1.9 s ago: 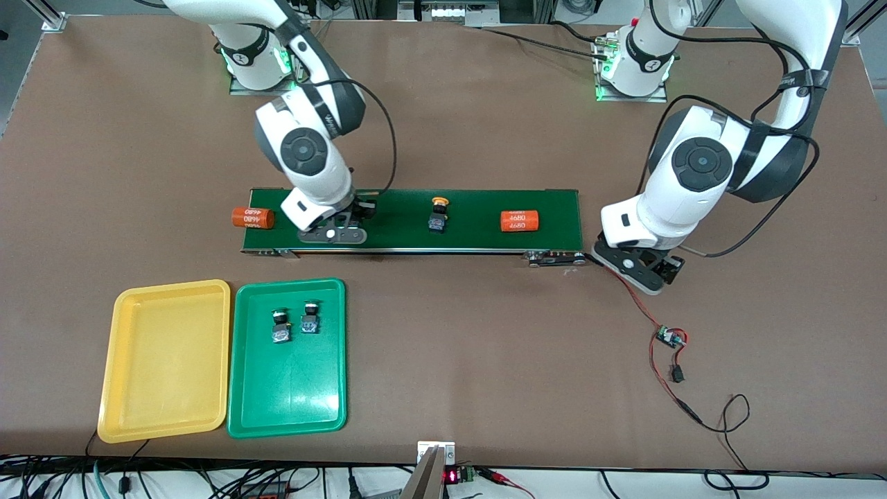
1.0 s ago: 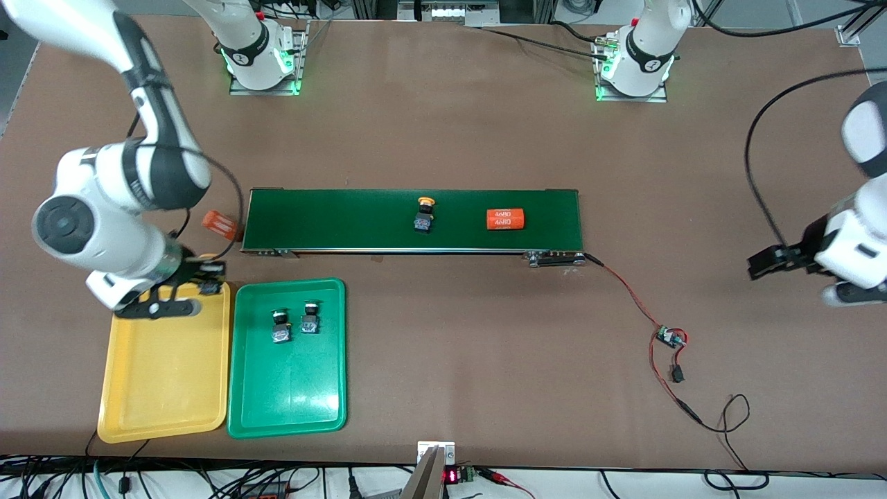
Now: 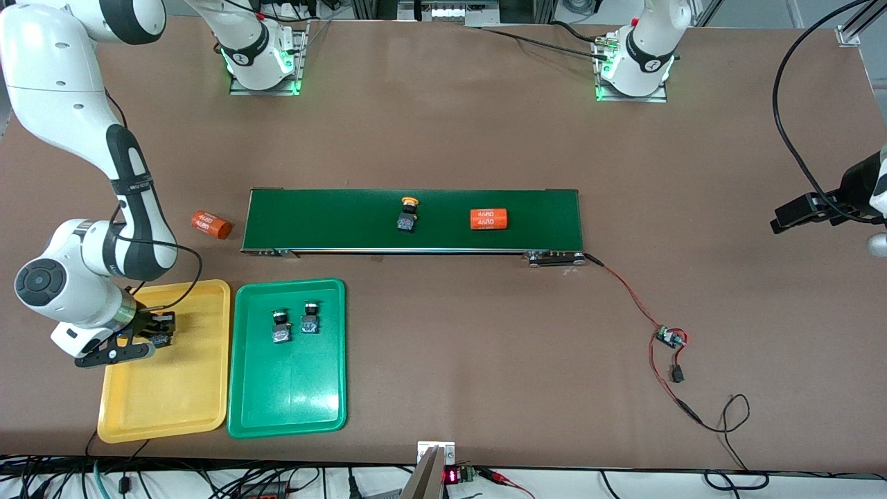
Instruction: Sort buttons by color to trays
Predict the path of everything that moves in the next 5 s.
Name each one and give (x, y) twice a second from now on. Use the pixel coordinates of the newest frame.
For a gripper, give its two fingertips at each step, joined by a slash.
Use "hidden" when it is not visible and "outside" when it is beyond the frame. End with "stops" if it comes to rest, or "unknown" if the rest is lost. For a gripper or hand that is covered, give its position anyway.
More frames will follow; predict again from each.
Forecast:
yellow-capped push button: (407, 213) (400, 213) (390, 213) (382, 213) (374, 213) (365, 213) (356, 213) (347, 213) (341, 213) (324, 218) (277, 246)
orange cylinder: (488, 219) (480, 219) (471, 219) (462, 219) (453, 219) (445, 219) (436, 219) (427, 219) (419, 219) (410, 219) (402, 219)
robot's left gripper: (774, 228)/(827, 221) (780, 224)/(834, 217) (777, 206)/(831, 200) (777, 203)/(832, 197) stops
robot's right gripper: (151, 335)/(168, 332) (135, 337)/(173, 331) (141, 300)/(182, 293) (173, 232)/(214, 230) (215, 206)/(256, 208) (286, 194)/(325, 197) (300, 208)/(338, 211) (313, 214)/(350, 216) (319, 221)/(351, 223) (322, 229)/(337, 230) (255, 260)/(273, 260)

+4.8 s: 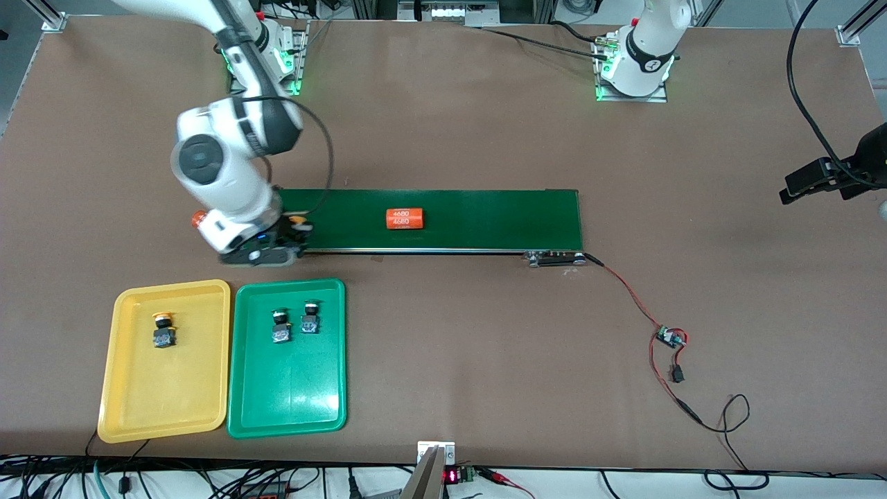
yellow-capped push button: (297, 230) (234, 284) (201, 316) stops
orange cylinder: (405, 219) (396, 219) (388, 219) (381, 219) (373, 219) (365, 219) (358, 219) (351, 219) (343, 219) (335, 219) (327, 219)
robot's right gripper: (284, 248)/(301, 247) (219, 297)/(236, 296) (192, 326)/(209, 324) (184, 329)/(216, 325) (169, 316)/(209, 311) (120, 250)/(166, 246) (105, 181)/(154, 178) (111, 163)/(161, 160) (79, 187)/(132, 184) (69, 190)/(125, 186) (77, 181)/(131, 177)

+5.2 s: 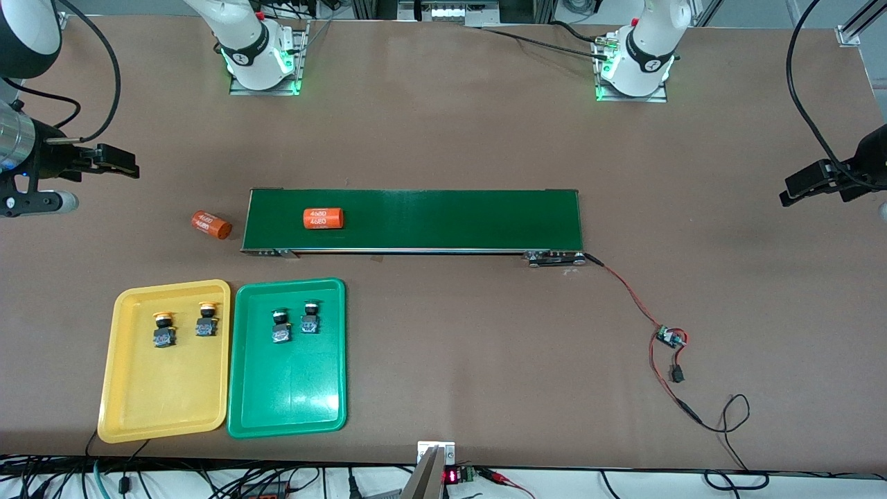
orange cylinder: (323, 219) (314, 219) (307, 219) (299, 219) (291, 219) (283, 219) (275, 219) (267, 219) (259, 219) (251, 220) (238, 229)
robot's right gripper: (82, 177)/(135, 174) (83, 175)/(136, 172) (82, 177)/(135, 174) (82, 177)/(135, 174) (78, 177)/(131, 175) (79, 177)/(132, 175) (89, 180)/(140, 177) (92, 182)/(143, 178) (99, 183)/(150, 178) (112, 184)/(164, 177) (110, 184)/(161, 178)

